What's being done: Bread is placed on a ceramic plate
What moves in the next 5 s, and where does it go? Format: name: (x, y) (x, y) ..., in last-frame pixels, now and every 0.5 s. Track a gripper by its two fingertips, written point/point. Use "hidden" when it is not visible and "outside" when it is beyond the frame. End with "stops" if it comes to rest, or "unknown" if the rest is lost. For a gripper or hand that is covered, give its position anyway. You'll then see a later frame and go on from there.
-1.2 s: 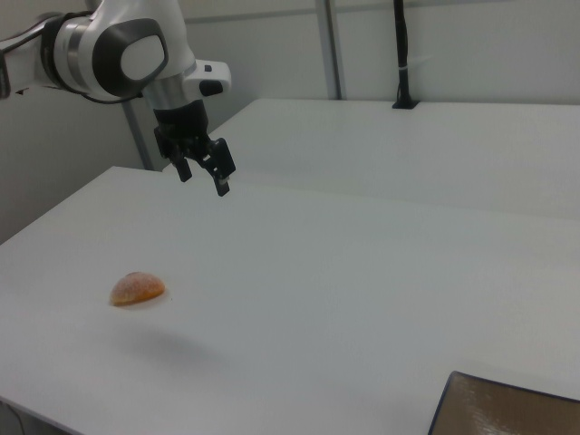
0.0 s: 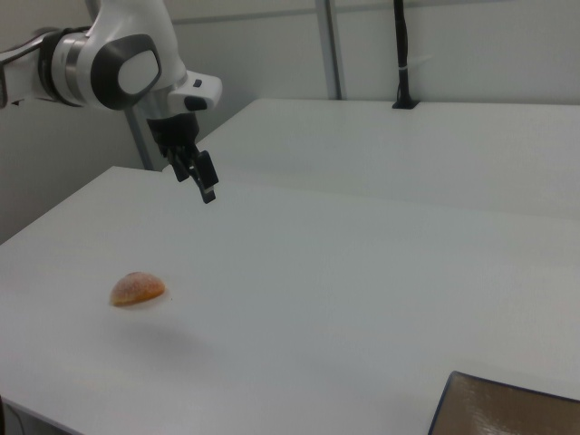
golden bread roll: (138, 288) (138, 288) (138, 288) (138, 288) (138, 289) (139, 290) (145, 277) (164, 261) (229, 265) (294, 270) (367, 313)
gripper: (210, 201)/(186, 181) (167, 214)/(154, 191) (153, 236)/(150, 210) (141, 264)/(137, 239) (143, 286)/(138, 263) (146, 298)/(141, 281) (147, 290)/(145, 282) (169, 261)/(167, 252) (232, 252)/(227, 244) (304, 268)/(295, 261) (388, 311)/(374, 301)

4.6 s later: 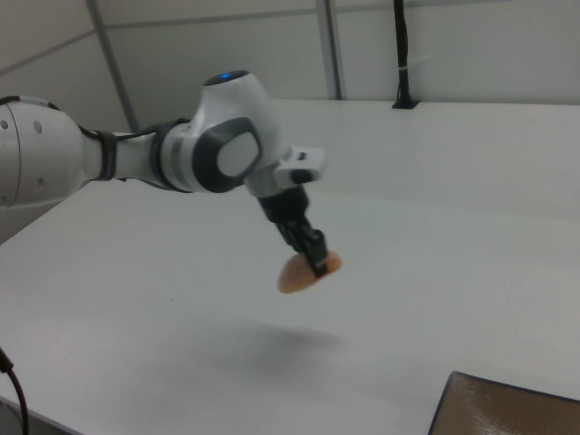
golden bread roll: (307, 271) (383, 324) (418, 368) (439, 409) (469, 431) (508, 433) (512, 433) stops
gripper: (321, 274)/(311, 267) (404, 323)/(388, 313) (461, 393)/(436, 380) (465, 425)/(436, 409) outside/(427, 415) outside/(423, 409) (460, 393)/(404, 352) (393, 282)/(348, 247) (314, 223)/(273, 198) (236, 194)/(200, 178) (214, 198)/(178, 185)

